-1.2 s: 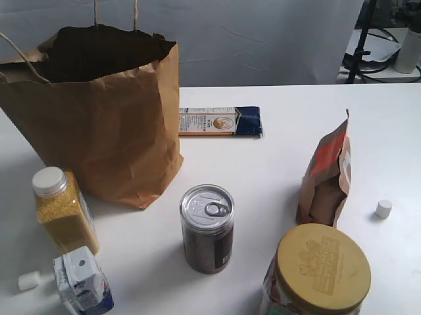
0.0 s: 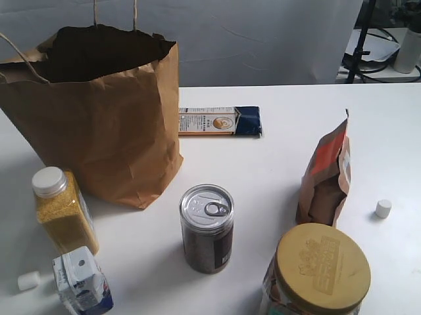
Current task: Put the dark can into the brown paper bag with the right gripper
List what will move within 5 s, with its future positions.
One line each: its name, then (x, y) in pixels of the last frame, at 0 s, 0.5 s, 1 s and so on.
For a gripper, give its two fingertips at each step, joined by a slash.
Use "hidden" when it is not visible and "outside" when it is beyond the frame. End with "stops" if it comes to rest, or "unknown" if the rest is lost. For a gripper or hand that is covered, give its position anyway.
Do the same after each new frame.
dark can with silver pull-tab lid: (207, 228) (207, 228) (207, 228) (206, 225) (205, 220) (159, 115) (91, 12) hidden hidden hidden hidden
robot's right gripper: outside (223, 141)/(276, 129) (172, 201)/(242, 185) (179, 222)/(229, 211) (174, 210)/(227, 197) (120, 59)/(190, 64) outside outside (74, 46)/(124, 39) (59, 18)/(120, 10) outside

